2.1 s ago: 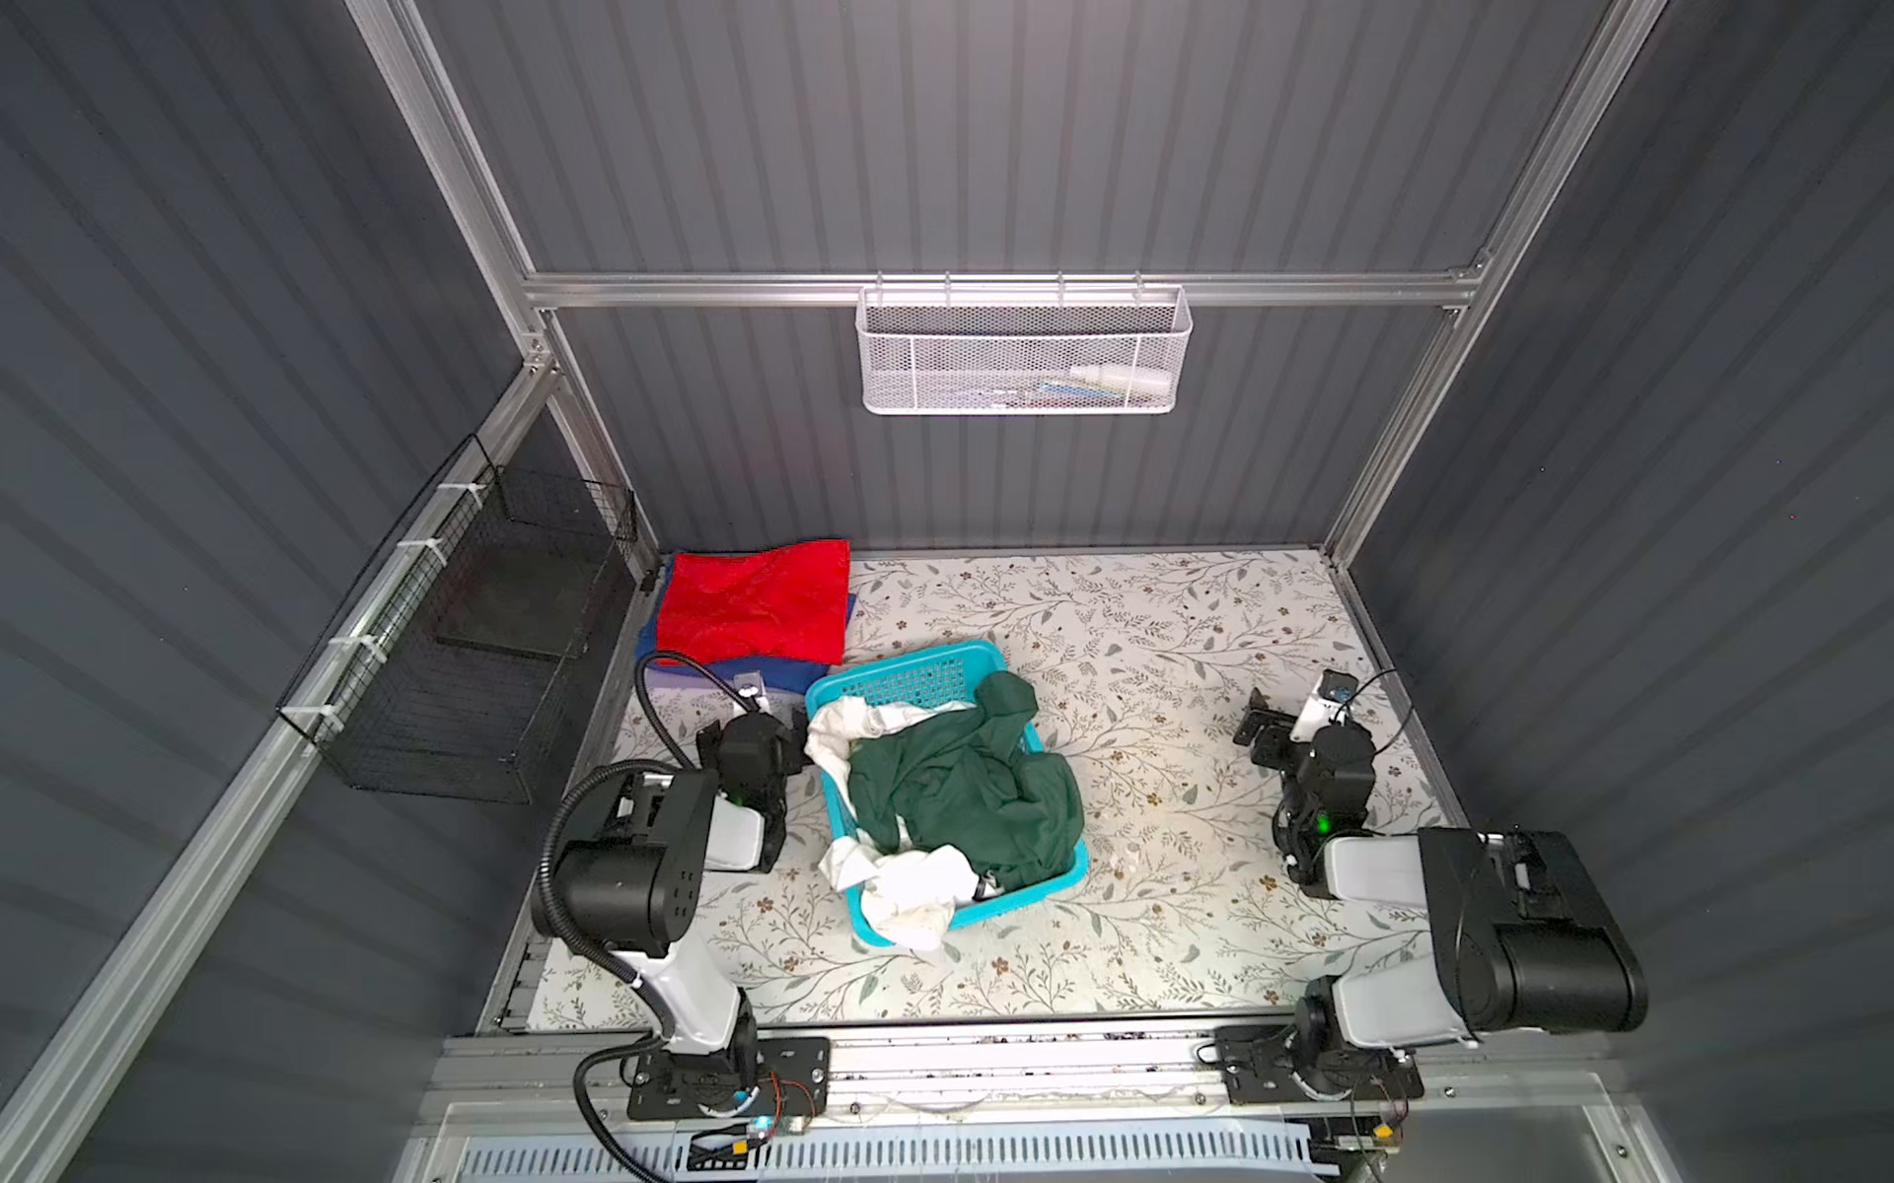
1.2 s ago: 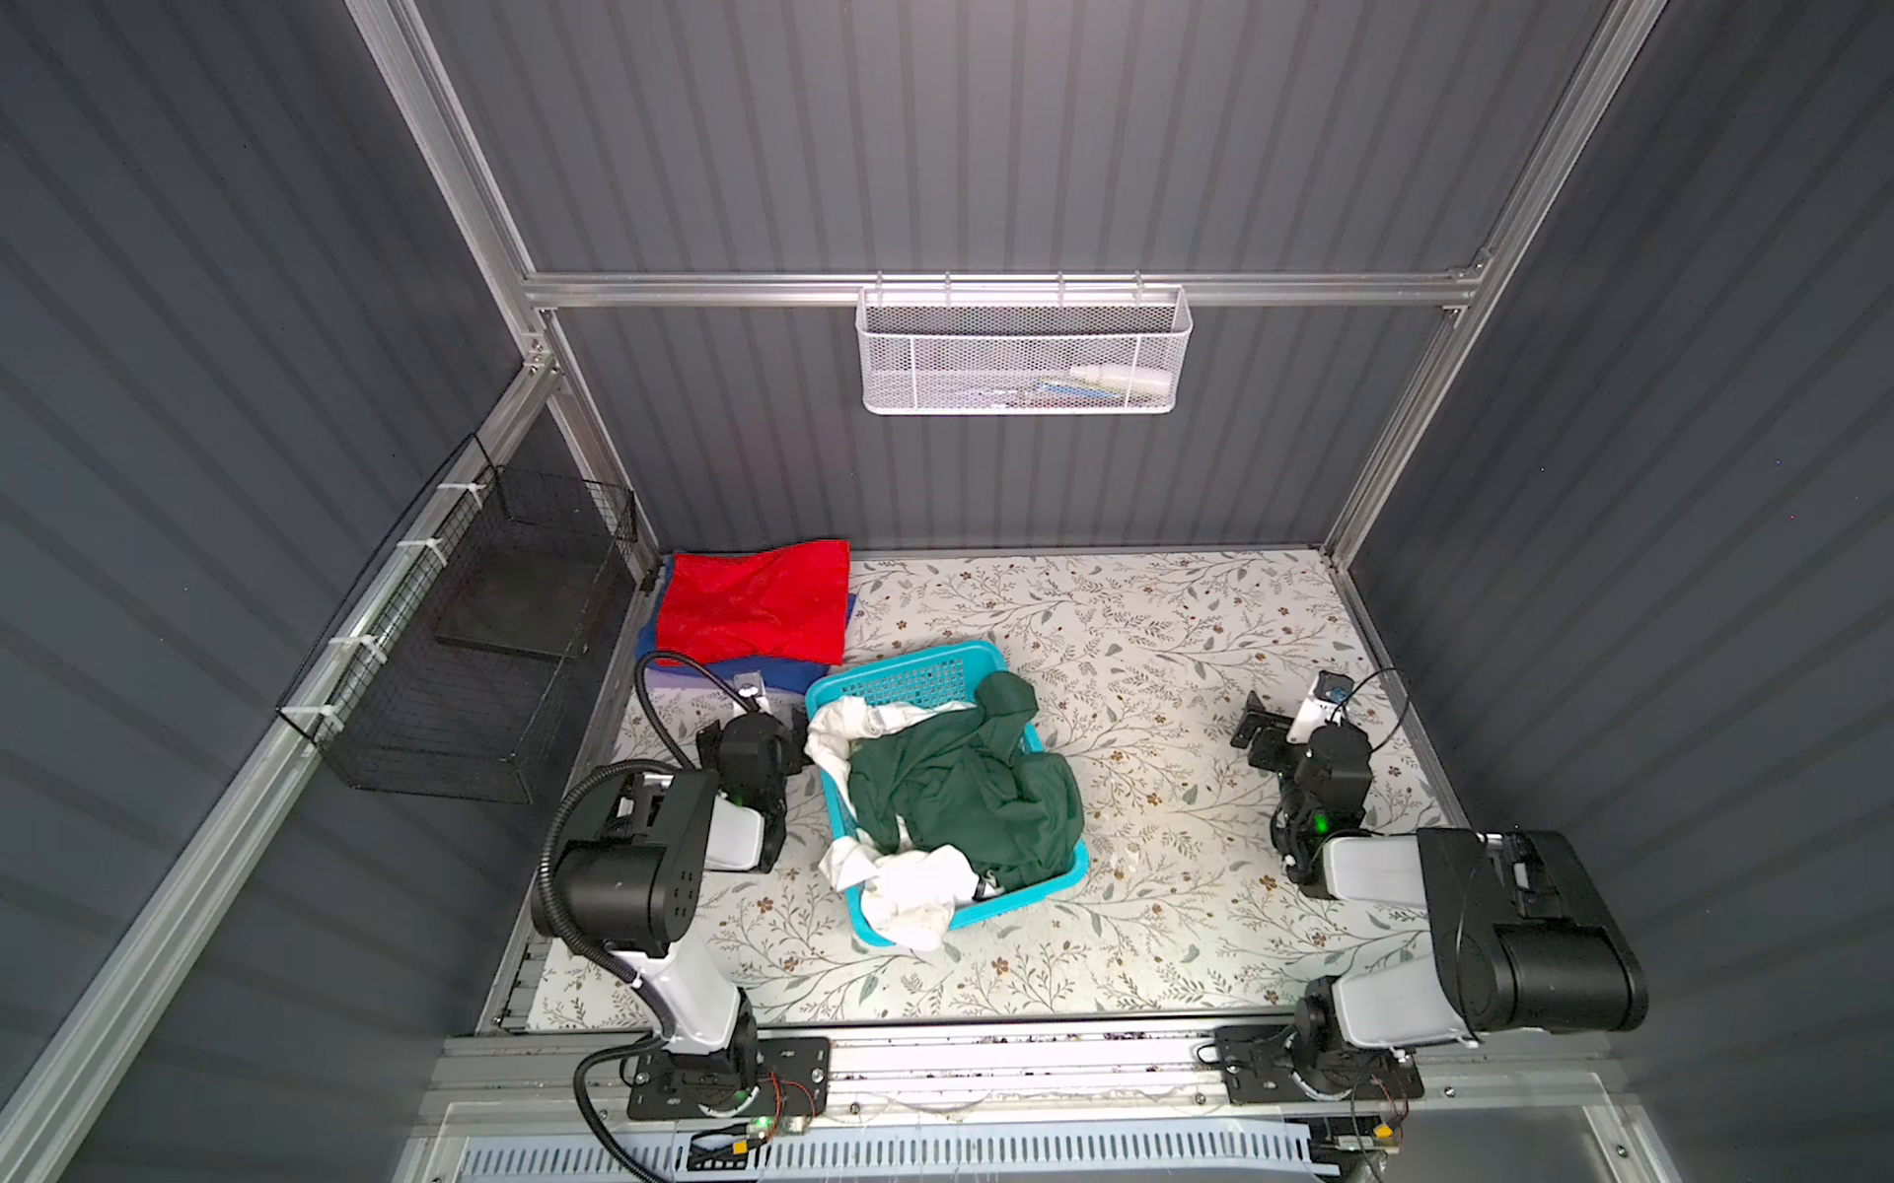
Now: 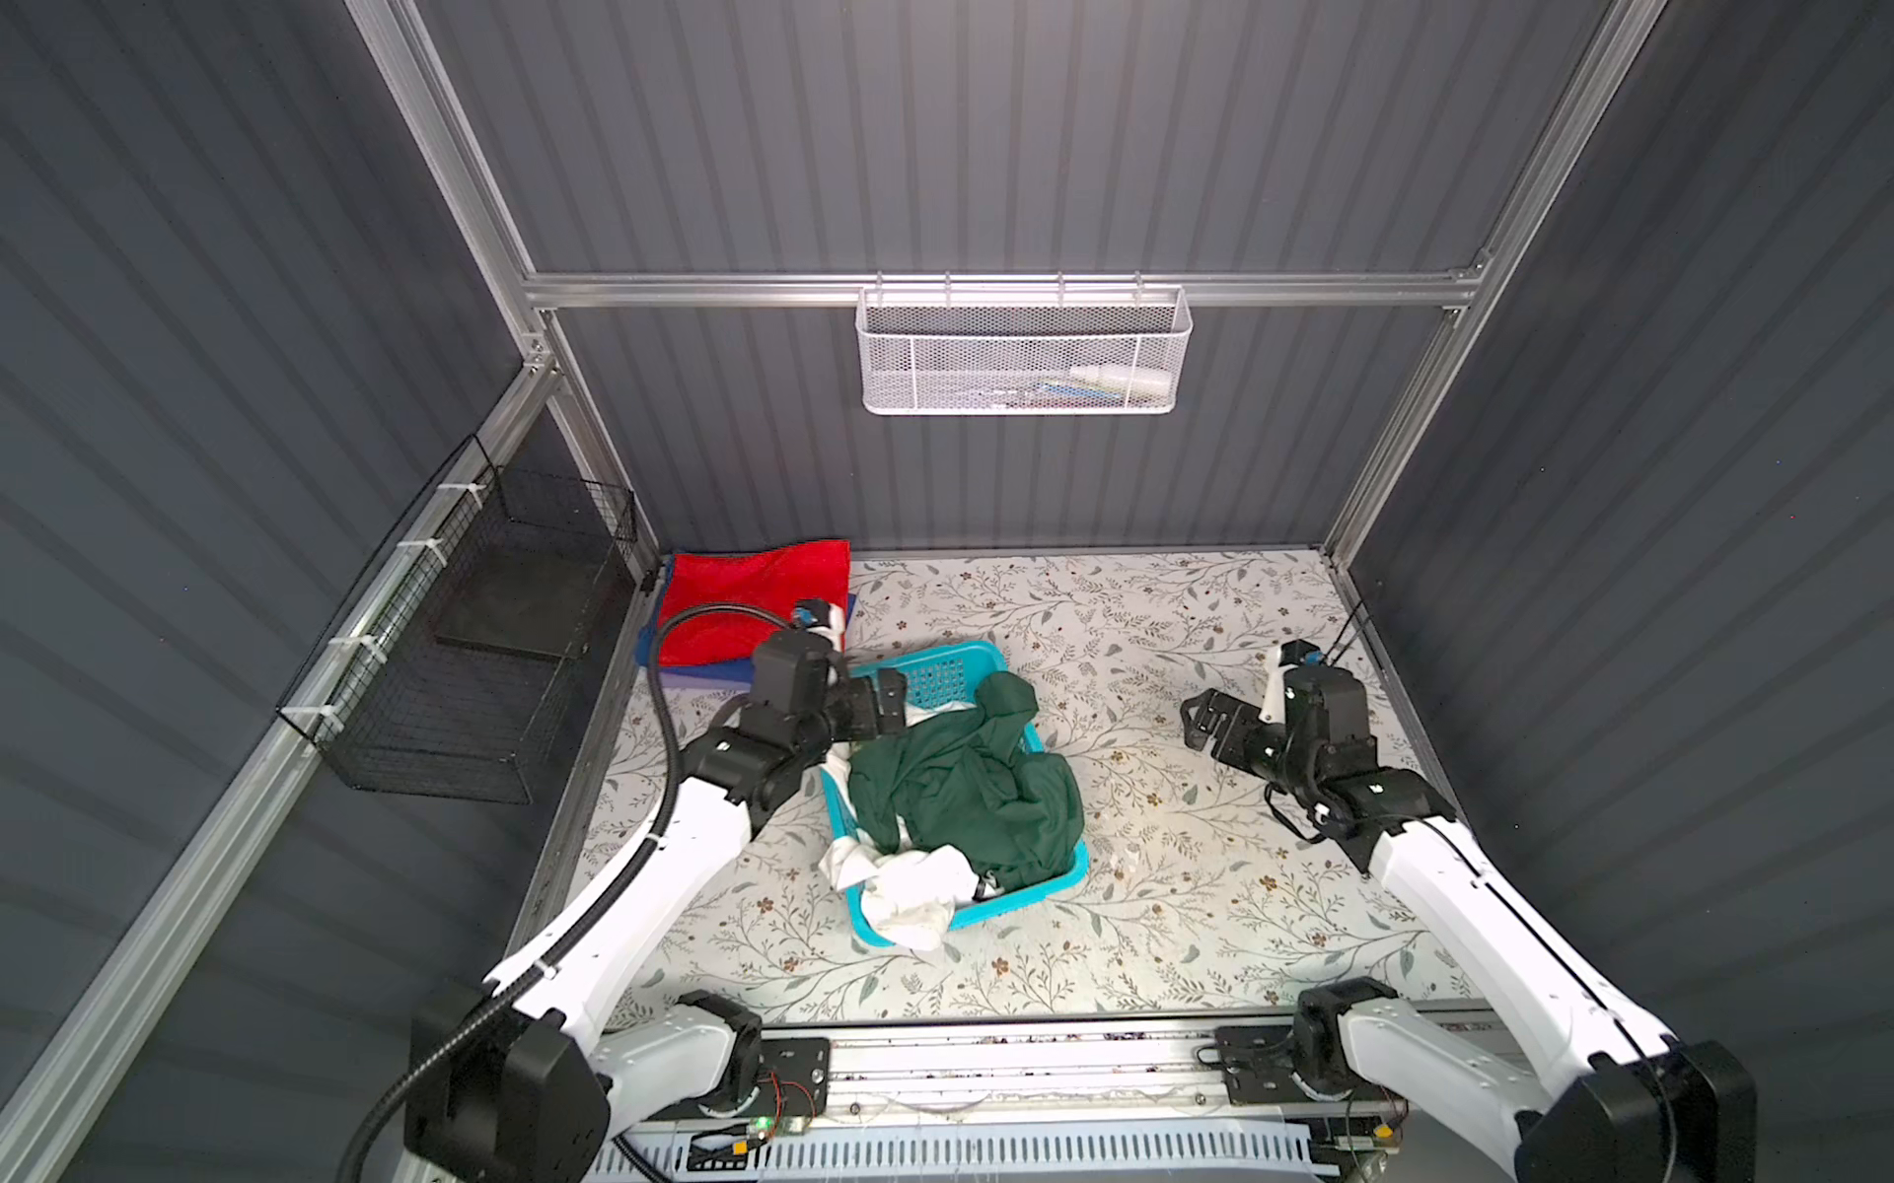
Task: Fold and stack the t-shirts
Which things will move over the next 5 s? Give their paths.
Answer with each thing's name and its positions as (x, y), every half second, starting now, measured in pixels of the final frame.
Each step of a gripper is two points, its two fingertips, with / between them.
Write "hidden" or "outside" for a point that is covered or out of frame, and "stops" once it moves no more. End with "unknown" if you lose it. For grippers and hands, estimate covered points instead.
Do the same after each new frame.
green t-shirt: (968, 784) (968, 784) (974, 790) (960, 741) (904, 680) (850, 693) (811, 748) (820, 791) (842, 791) (860, 790) (864, 790)
teal plastic laundry basket: (947, 793) (947, 793) (947, 793) (947, 793) (947, 793) (993, 772) (1070, 737) (1149, 706) (1154, 704) (1154, 704) (1176, 687)
white t-shirt with black print: (909, 825) (909, 825) (909, 825) (910, 825) (917, 825) (965, 801) (1039, 761) (1114, 726) (1119, 725) (1119, 725) (1143, 703)
left gripper: (900, 674)/(903, 725) (1027, 766)/(1015, 816) (1000, 790)/(991, 804) (966, 686)/(961, 702) (878, 589)/(877, 608) (816, 588)/(818, 607) (785, 627)/(792, 642) (805, 658)/(813, 673) (857, 676)/(861, 708) (907, 694)/(906, 744) (917, 719)/(911, 772)
right gripper: (1184, 742)/(1190, 701) (1199, 784)/(1202, 742) (1199, 796)/(1204, 751) (1158, 794)/(1158, 751) (1081, 793)/(1080, 751) (1087, 774)/(1088, 740) (1153, 743)/(1155, 721) (1216, 712)/(1218, 697) (1148, 740)/(1148, 716) (1072, 771)/(1069, 738) (1079, 754)/(1076, 739)

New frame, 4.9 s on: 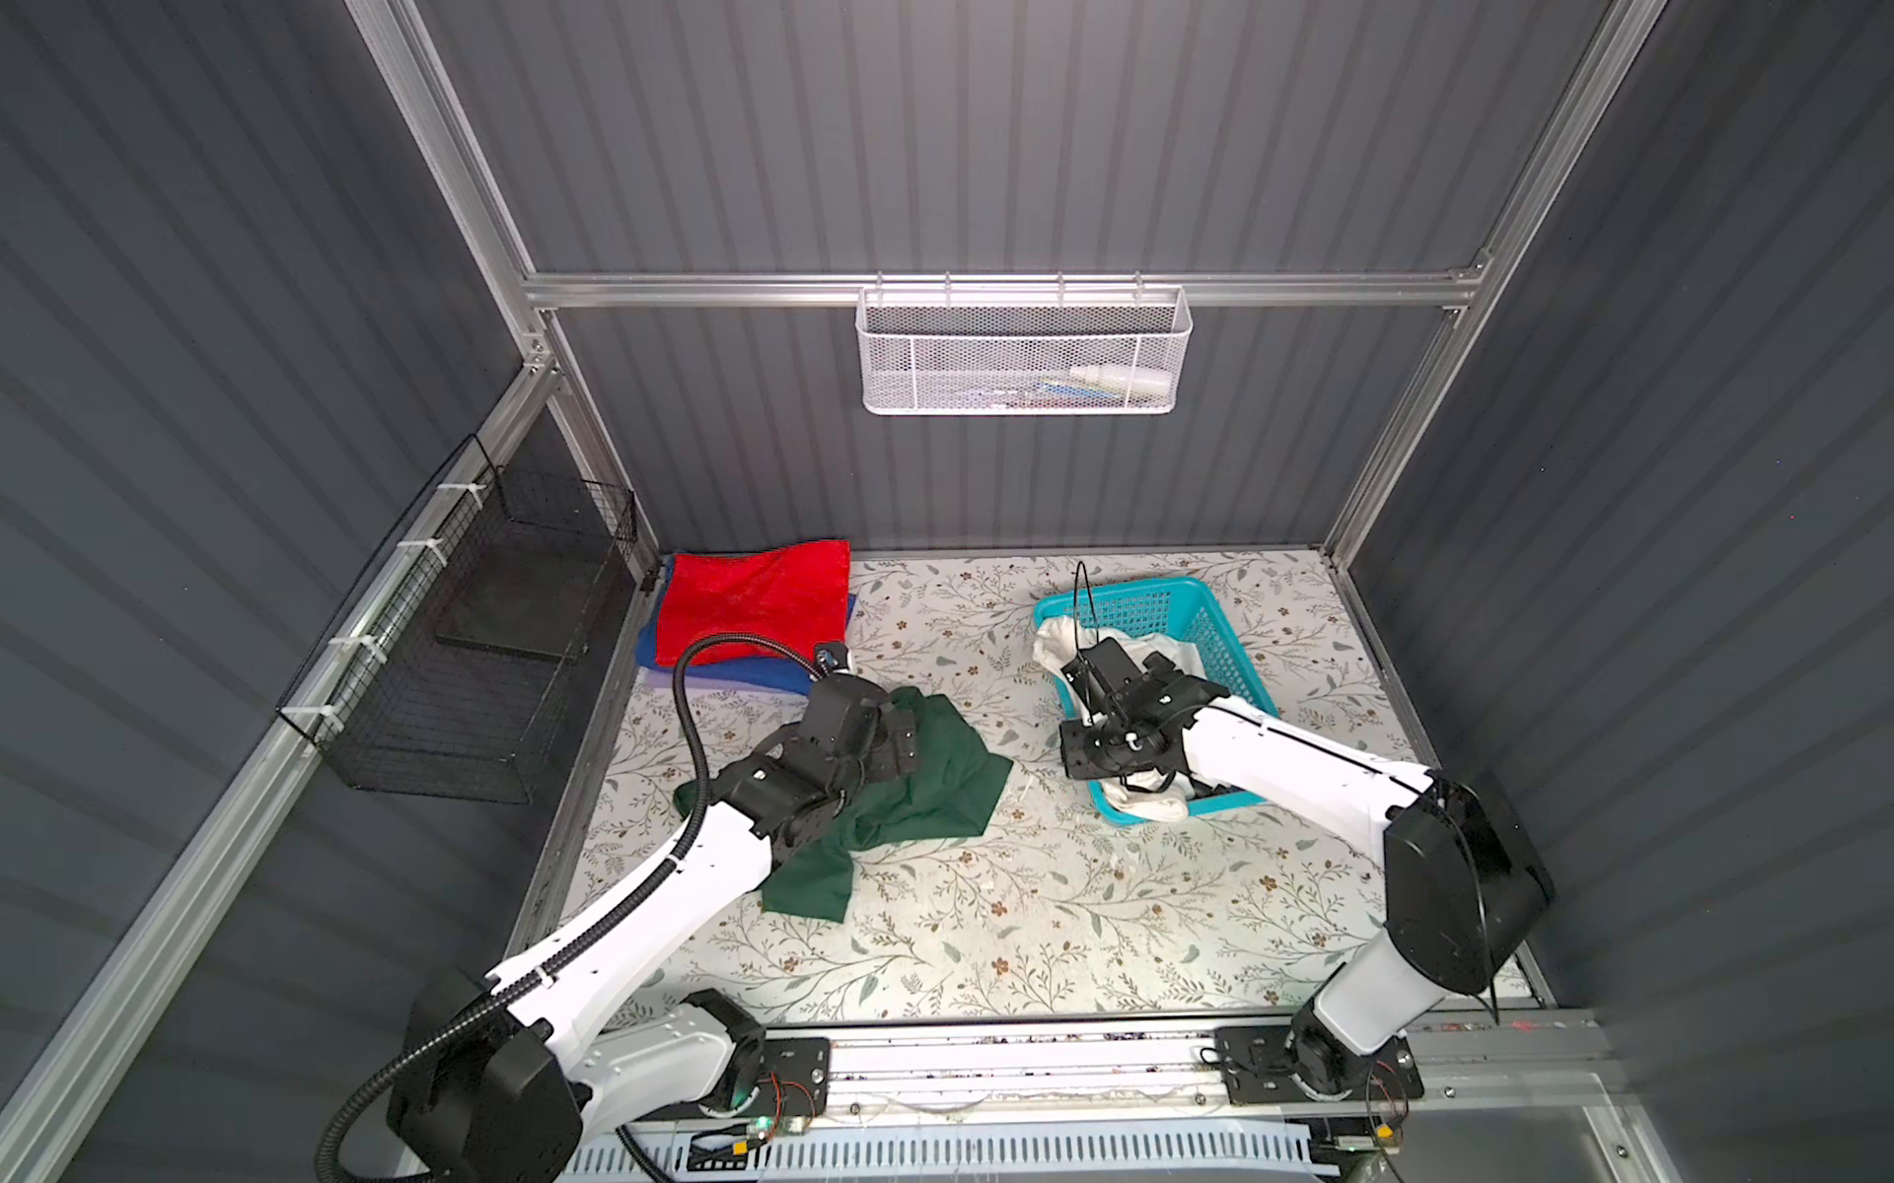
teal plastic laundry basket: (1163, 695) (1225, 654) (1287, 618) (1309, 601) (1321, 593) stops
white t-shirt with black print: (1131, 713) (1193, 665) (1252, 627) (1274, 607) (1286, 599) stops
left gripper: (914, 719)/(909, 772) (926, 722)/(920, 775) (935, 719)/(929, 772) (943, 711)/(937, 765) (946, 705)/(941, 758) (945, 709)/(939, 762) (917, 757)/(909, 806) (889, 807)/(875, 852) (882, 814)/(861, 859) (876, 823)/(860, 853) (869, 817)/(861, 829)
right gripper: (1068, 766)/(1065, 751) (1122, 704)/(1119, 689) (1184, 660)/(1184, 645) (1203, 637)/(1203, 623) (1215, 635)/(1215, 620) (1183, 648)/(1181, 607) (1092, 735)/(1086, 689) (1005, 817)/(995, 773) (989, 806)/(977, 767) (985, 792)/(976, 765) (1001, 764)/(996, 752)

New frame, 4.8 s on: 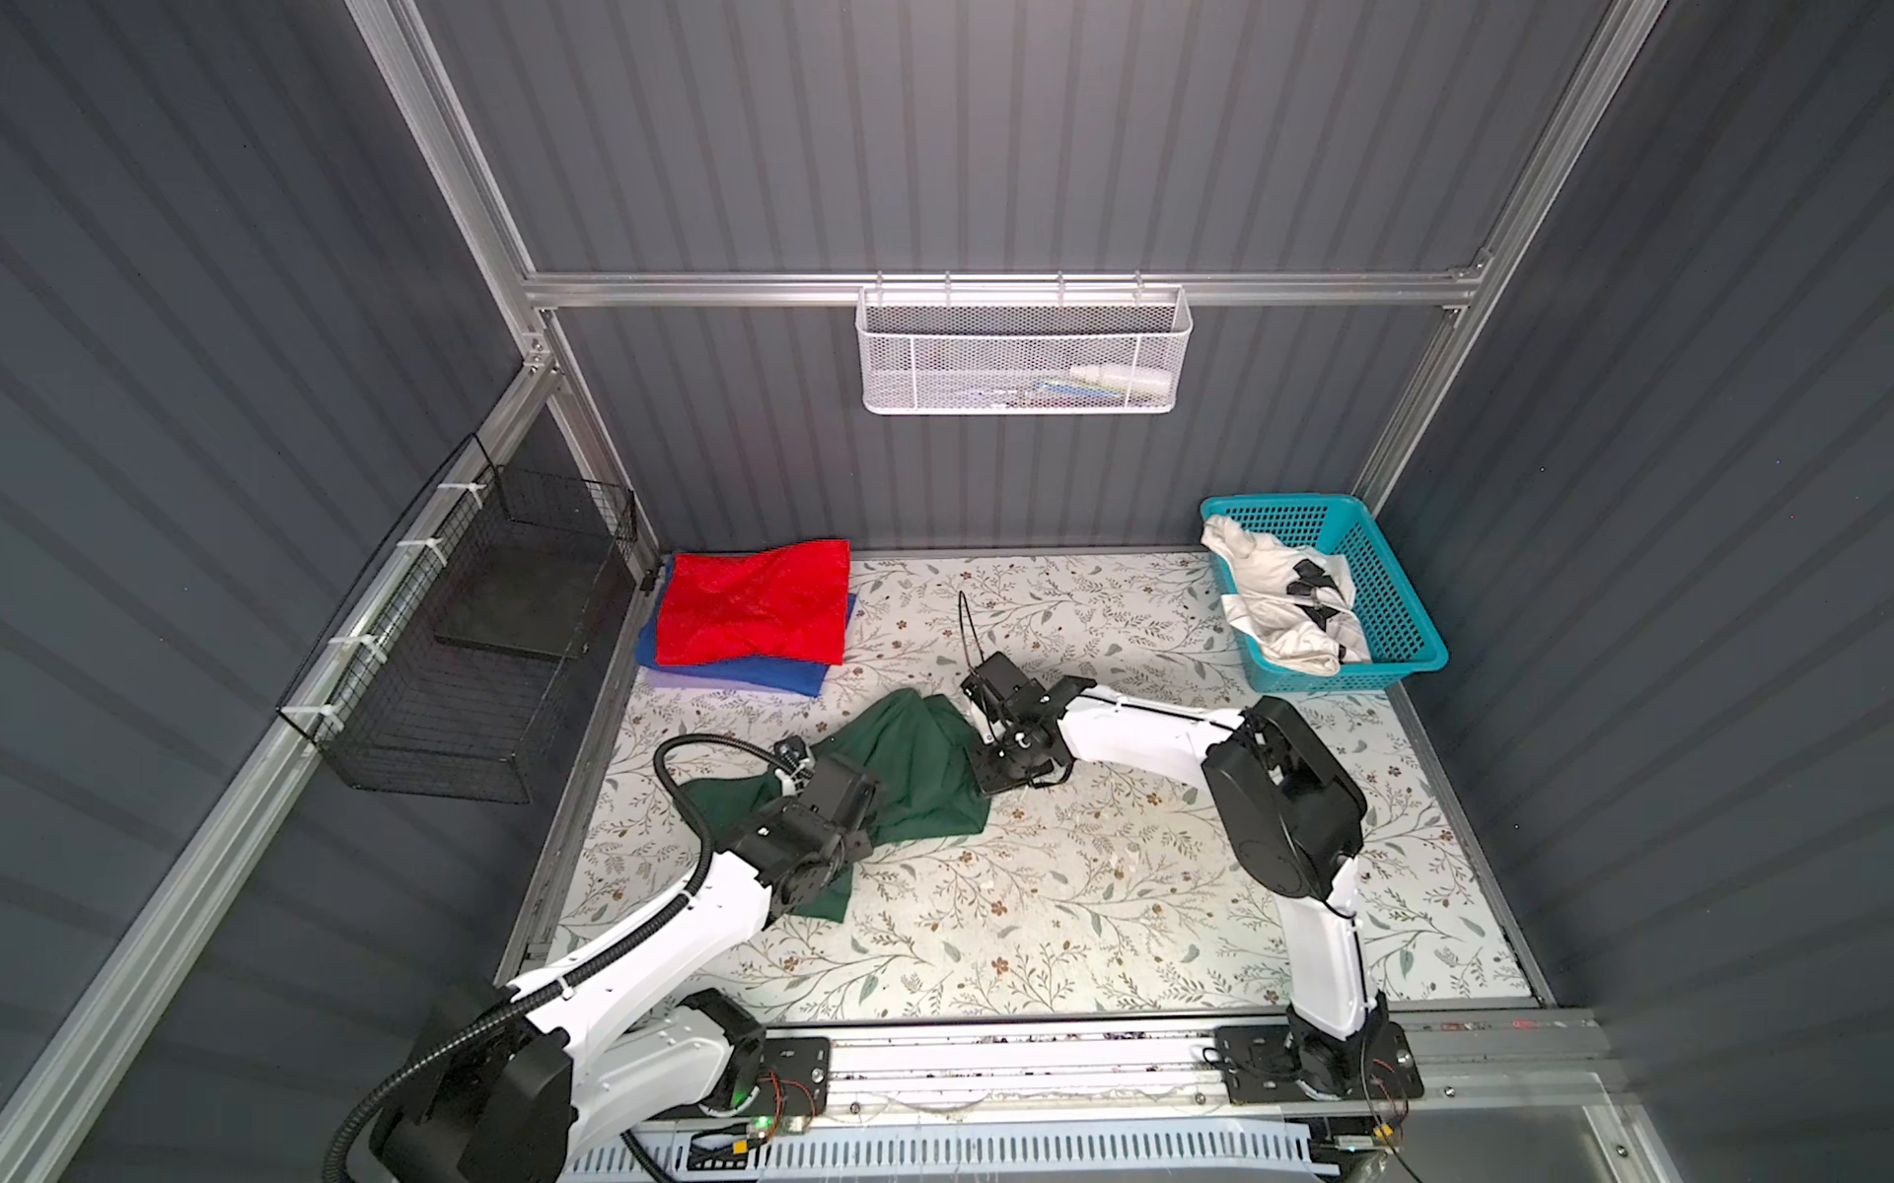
green t-shirt: (864, 790) (885, 773) (920, 761) (982, 765) (997, 770) (997, 772) (997, 772) (994, 772) (995, 764) (998, 731) (1018, 657)
left gripper: (867, 834)/(858, 846) (874, 783)/(867, 796) (886, 741)/(880, 755) (909, 732)/(903, 753) (947, 764)/(934, 805) (986, 793)/(968, 833) (985, 805)/(973, 826) (933, 763)/(928, 776) (865, 697)/(862, 712) (819, 631)/(816, 646) (832, 532)/(826, 547)
right gripper: (985, 781)/(980, 769) (1033, 731)/(1029, 718) (1095, 693)/(1092, 678) (1172, 695)/(1172, 680) (1188, 723)/(1188, 708) (1185, 733)/(1185, 719) (1186, 736)/(1186, 722) (1200, 733)/(1200, 718) (1231, 695)/(1231, 680) (1266, 625)/(1266, 610) (1290, 571)/(1290, 556)

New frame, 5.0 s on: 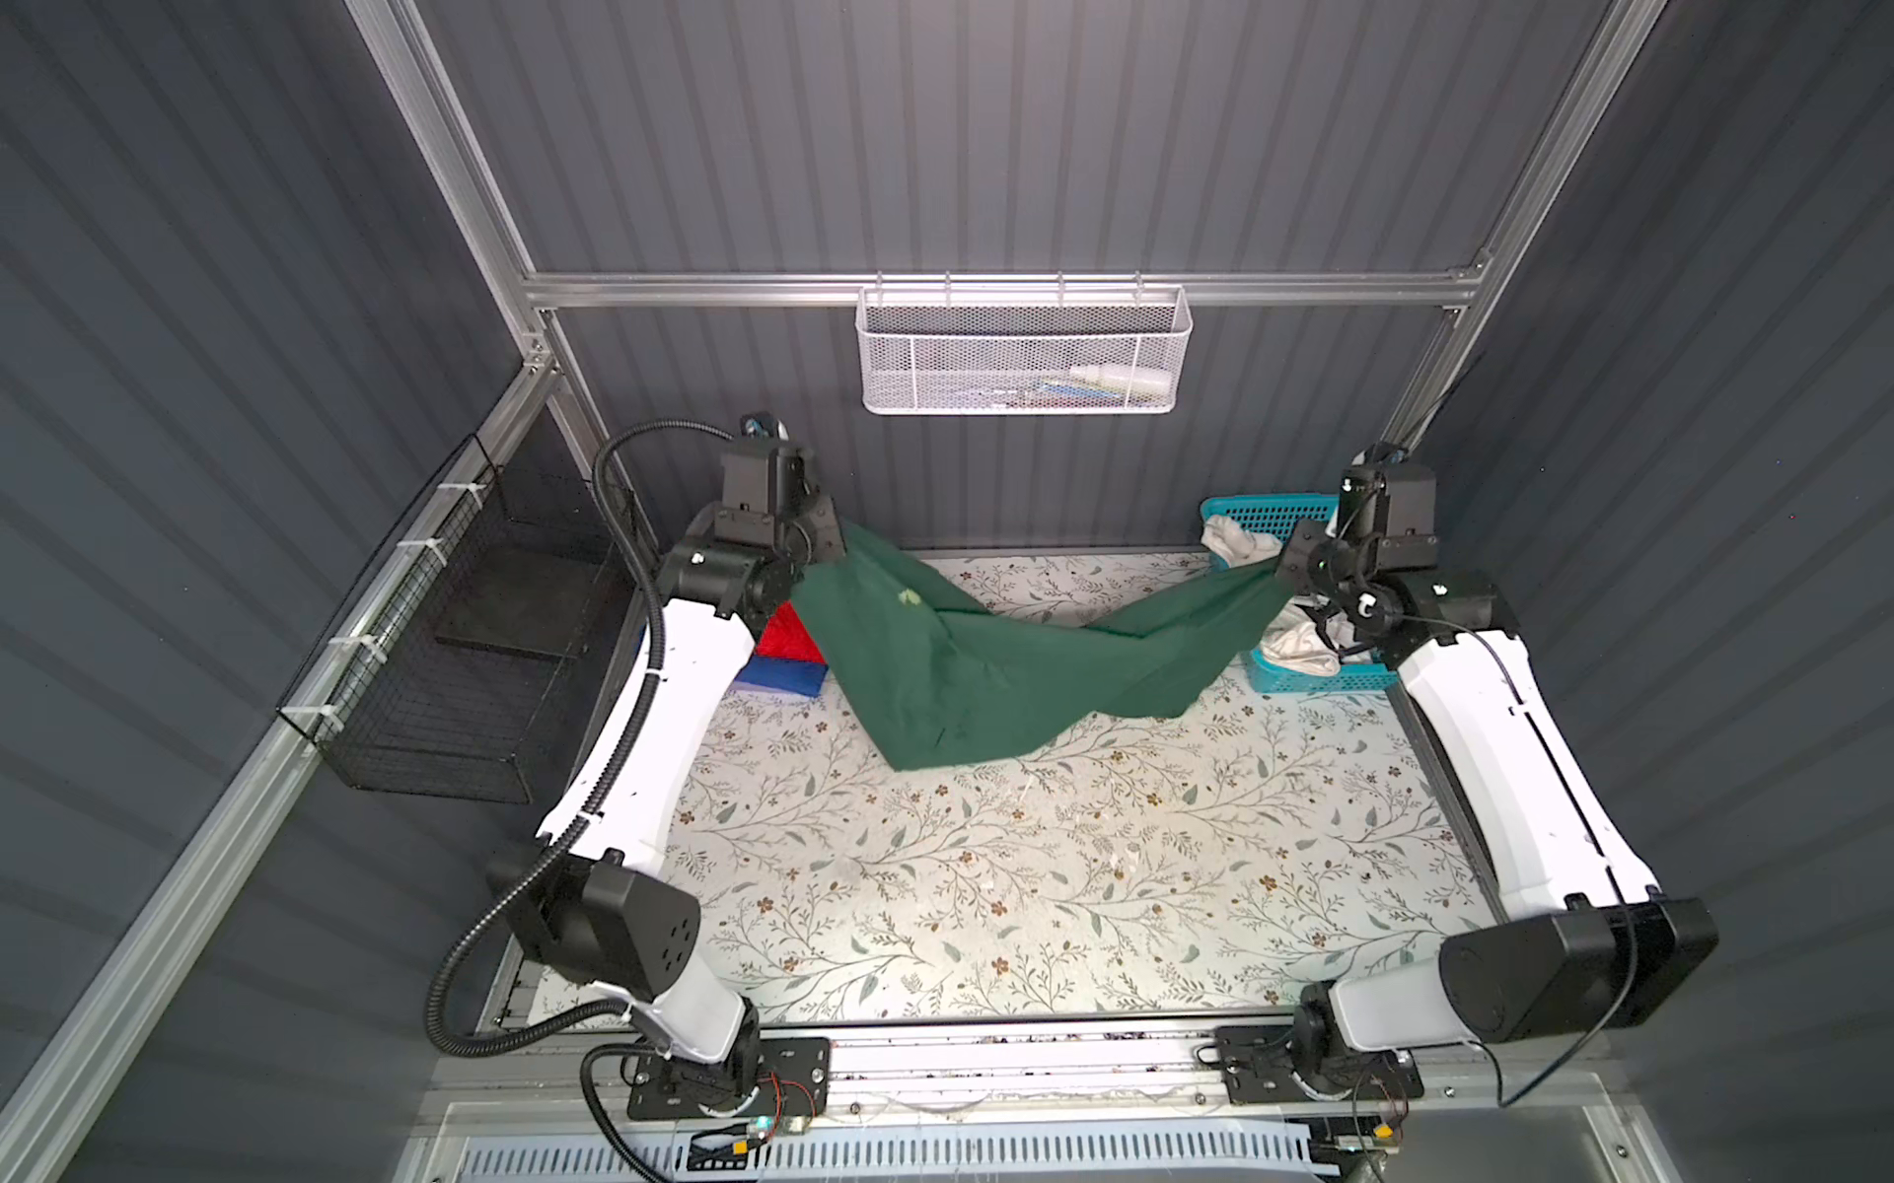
green t-shirt: (1018, 657) (1014, 703) (1012, 706) (1017, 712) (1018, 713) (1018, 713) (1018, 713) (1013, 704) (987, 697) (1015, 603) (1002, 685)
left gripper: (832, 532)/(826, 547) (836, 606)/(830, 620) (884, 548)/(876, 561) (871, 627)/(869, 670) (863, 688)/(867, 730) (867, 713)/(874, 748) (872, 717)/(875, 738) (853, 695)/(853, 707) (819, 688)/(818, 703) (891, 497)/(885, 509) (844, 719)/(840, 733)
right gripper: (1290, 571)/(1290, 556) (1279, 706)/(1281, 691) (1253, 744)/(1256, 729) (1236, 740)/(1239, 725) (1226, 743)/(1229, 729) (1217, 736)/(1220, 722) (1212, 722)/(1216, 707) (1210, 703)/(1216, 688) (1203, 681)/(1208, 666) (1216, 512)/(1219, 497) (1216, 678)/(1219, 663)

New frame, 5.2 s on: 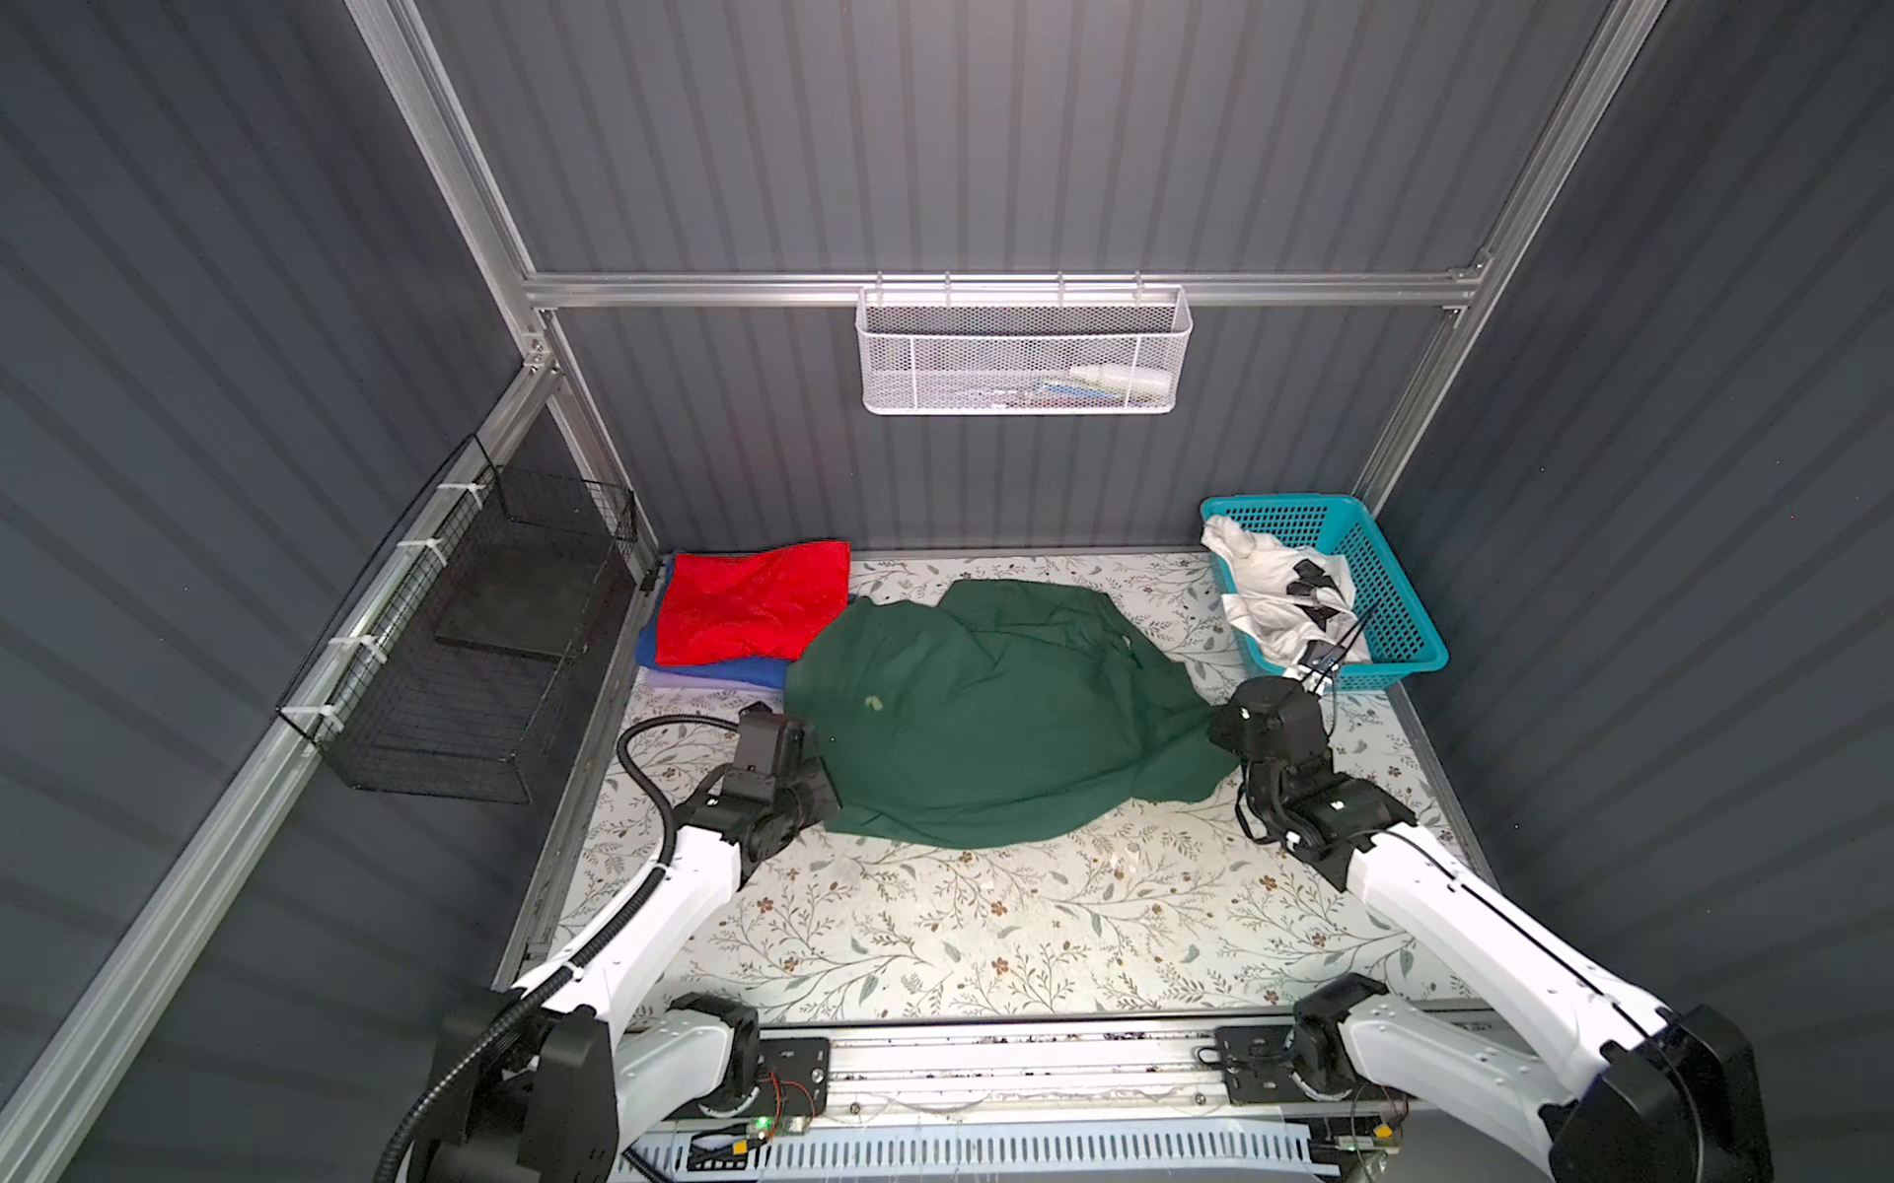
green t-shirt: (997, 713) (1021, 630) (1092, 597) (1048, 730) (1034, 792) (1033, 796) (1033, 796) (1033, 796) (1036, 796) (1065, 801) (1065, 801)
left gripper: (829, 793)/(826, 807) (909, 515)/(903, 526) (885, 509)/(882, 523) (824, 752)/(824, 767) (792, 832)/(789, 847) (819, 771)/(802, 820) (856, 672)/(868, 720) (855, 662)/(870, 710) (852, 665)/(867, 713) (879, 648)/(888, 692) (897, 627)/(901, 666)
right gripper: (1216, 733)/(1219, 719) (1199, 589)/(1202, 574) (1358, 597)/(1364, 583) (1314, 800)/(1317, 785) (1275, 893)/(1278, 878) (1214, 818)/(1239, 796) (1141, 689)/(1171, 707) (1157, 695)/(1169, 704) (1172, 692)/(1184, 701) (1219, 701)/(1231, 710) (1225, 707)/(1237, 716)

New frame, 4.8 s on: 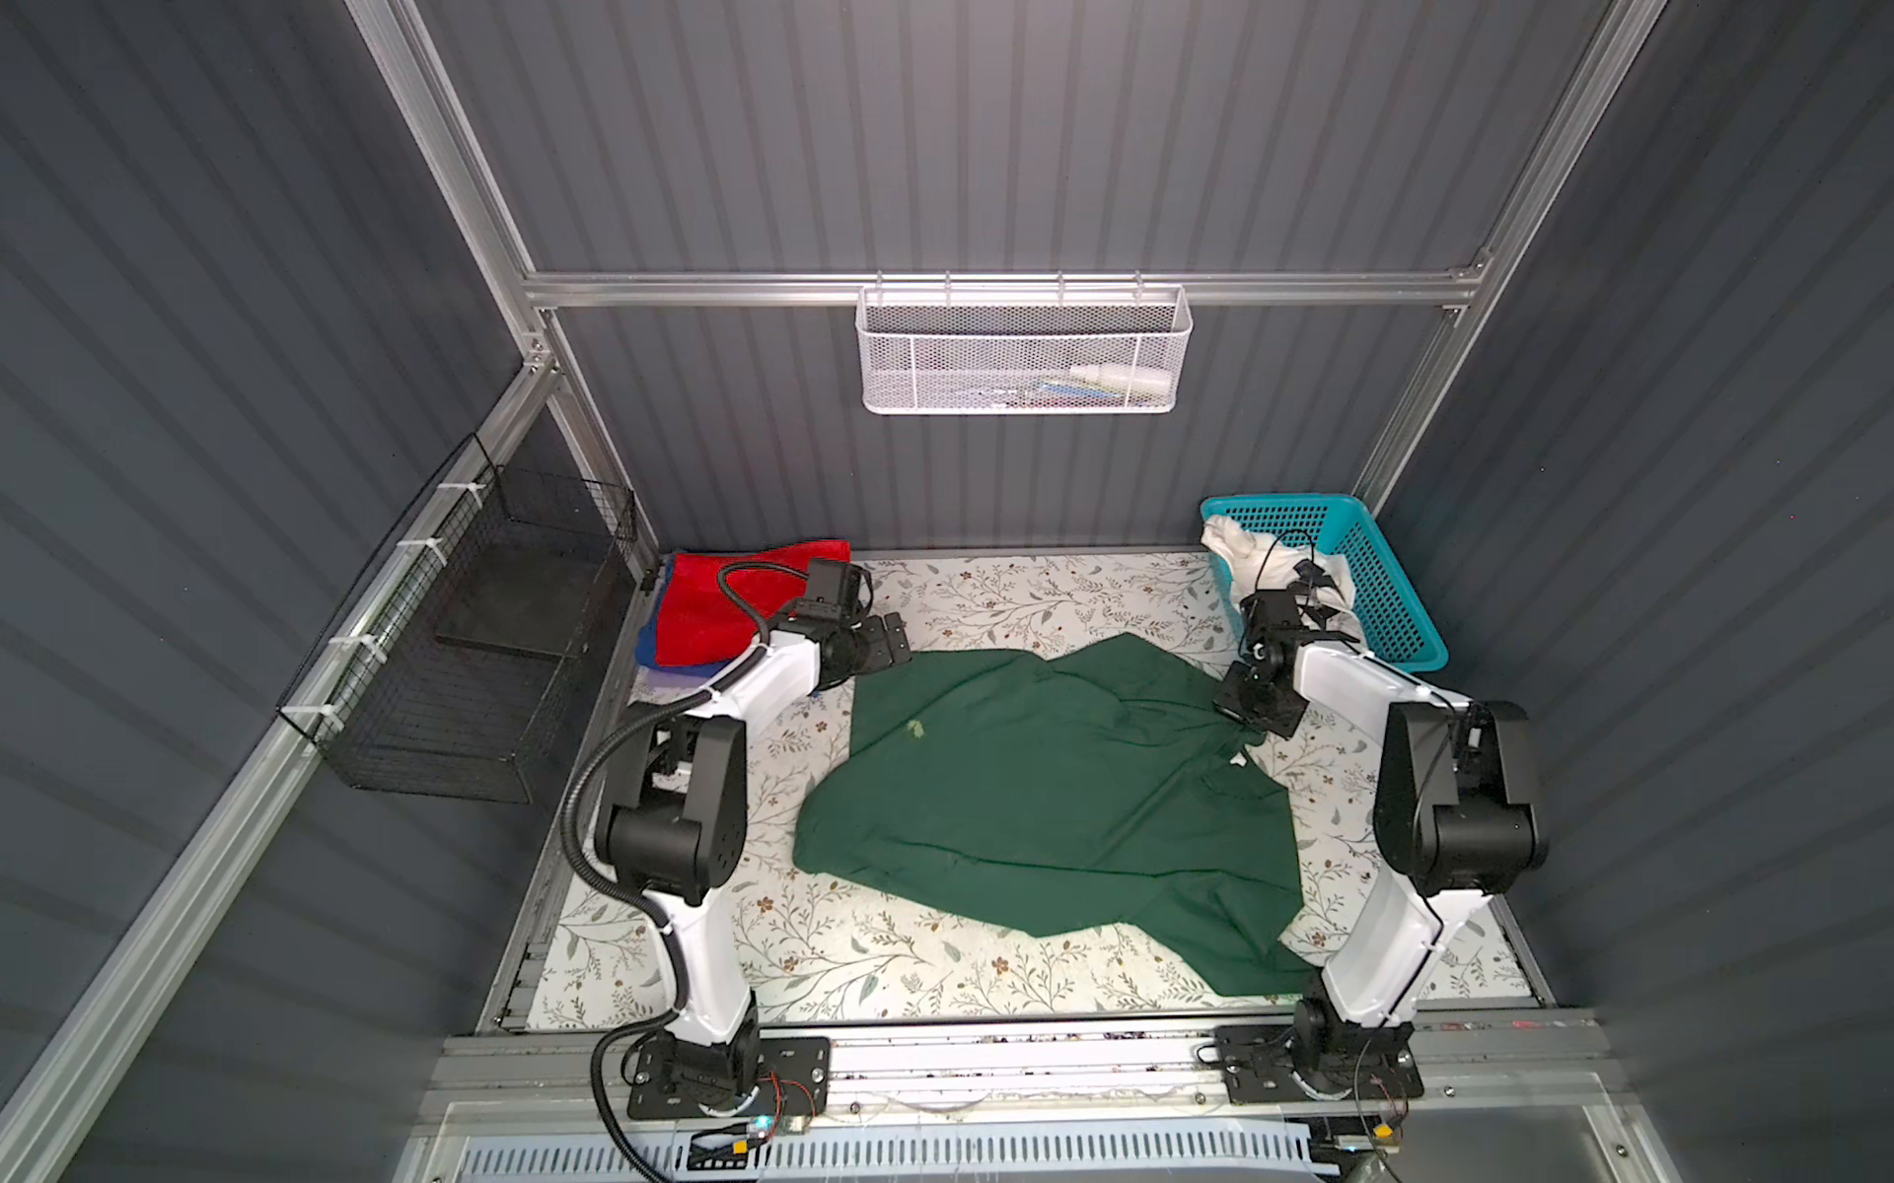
left gripper: (900, 618)/(906, 660) (894, 640)/(895, 676) (885, 662)/(882, 674) (868, 660)/(863, 672) (861, 660)/(855, 671) (865, 658)/(859, 670) (869, 655)/(863, 666) (872, 651)/(866, 663) (874, 637)/(869, 649) (876, 623)/(870, 635) (876, 620)/(870, 632)
right gripper: (1225, 707)/(1237, 716) (1225, 707)/(1237, 716) (1228, 707)/(1240, 716) (1239, 709)/(1251, 718) (1209, 674)/(1221, 657) (1160, 647)/(1170, 612) (1139, 642)/(1148, 616) (1134, 637)/(1143, 628) (1151, 615)/(1160, 609) (1171, 590)/(1180, 584) (1181, 578)/(1190, 572)

